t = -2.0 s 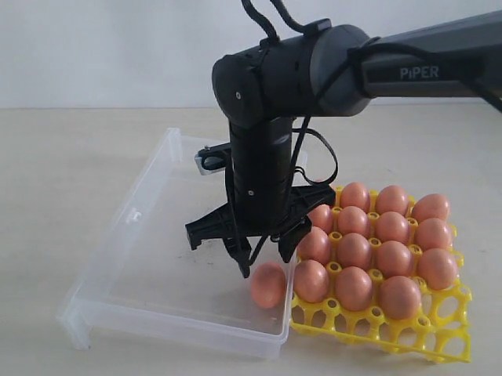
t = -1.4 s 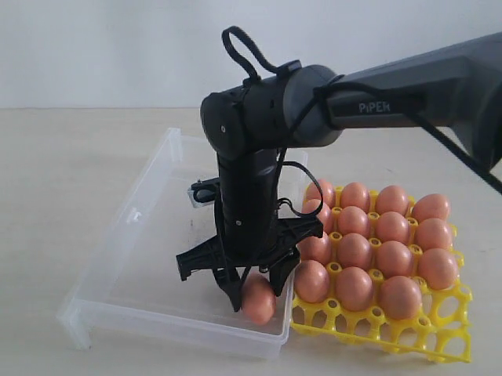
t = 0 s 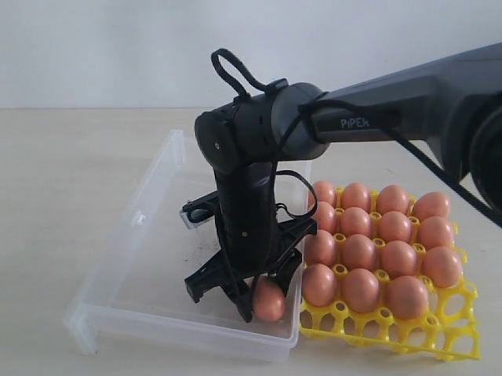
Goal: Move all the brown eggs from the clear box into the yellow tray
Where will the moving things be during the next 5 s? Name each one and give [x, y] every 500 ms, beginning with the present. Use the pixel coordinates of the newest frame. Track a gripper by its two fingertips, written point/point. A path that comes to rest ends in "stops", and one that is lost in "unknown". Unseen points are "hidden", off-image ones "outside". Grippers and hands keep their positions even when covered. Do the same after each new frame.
brown egg: [268, 300] [258, 266] [217, 128] hidden [447, 236] hidden [420, 25] [397, 90] [358, 198] [424, 216] [474, 236]
robot's right gripper: [244, 317]/[275, 296] [241, 298]/[265, 280] [195, 106]/[225, 92] [337, 89]/[376, 79] [421, 236]/[459, 229] outside [174, 126]/[209, 95] outside [321, 198]/[352, 176] [454, 190]/[491, 186] [440, 228]/[476, 219]

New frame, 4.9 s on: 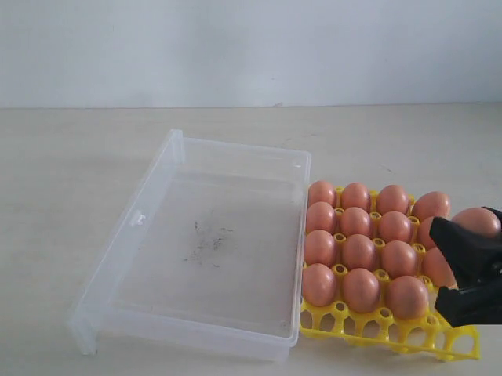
brown egg: [476, 230] [465, 262] [455, 276] [455, 276] [456, 280] [457, 286] [456, 292] [453, 302] stops
robot's right gripper: [440, 221]/[476, 212] [433, 256]/[469, 248] [425, 266]/[460, 263] [424, 264]/[459, 262] [425, 274]/[460, 268] [425, 276]/[460, 269] [425, 280]/[460, 273] [423, 282]/[464, 273] [428, 240]/[470, 236] [417, 163]/[417, 163] [354, 128]/[354, 127]

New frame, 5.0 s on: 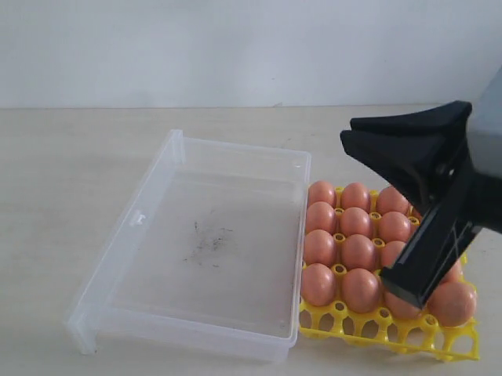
robot's right gripper: [354, 128]/[354, 127] [381, 134]/[382, 133] outside outside outside outside outside stops

